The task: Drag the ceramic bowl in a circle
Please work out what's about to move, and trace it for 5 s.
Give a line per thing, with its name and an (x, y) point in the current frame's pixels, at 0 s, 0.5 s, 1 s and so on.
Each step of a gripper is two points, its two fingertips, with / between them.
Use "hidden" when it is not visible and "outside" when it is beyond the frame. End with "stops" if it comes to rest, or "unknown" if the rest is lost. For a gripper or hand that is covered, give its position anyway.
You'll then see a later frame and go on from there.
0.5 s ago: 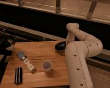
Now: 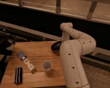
black ceramic bowl: (58, 47) (57, 47) (57, 47) (57, 47) (57, 48) (57, 48) (57, 48) (57, 48) (57, 49) (57, 49) (53, 49)
robot gripper: (63, 47)/(64, 47) (62, 47)/(64, 48) (62, 47)/(64, 48) (62, 47)/(64, 48) (62, 47)/(63, 48) (62, 47)/(63, 48) (62, 48)/(63, 48) (62, 48)/(63, 48) (61, 48)/(63, 49) (61, 48)/(63, 49) (57, 48)/(58, 49)

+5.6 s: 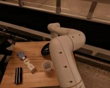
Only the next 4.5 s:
black ceramic bowl: (47, 50) (43, 51) (39, 52) (39, 52) (43, 49) (48, 45) (48, 47) (45, 49) (45, 49) (44, 49)
robot gripper: (52, 48)/(53, 49) (47, 49)/(48, 50) (43, 50)/(44, 51) (43, 50)/(44, 51) (48, 48)/(49, 48) (53, 45)/(55, 45) (53, 46)/(54, 47) (51, 49)/(52, 49) (50, 48)/(52, 49) (50, 48)/(51, 49)

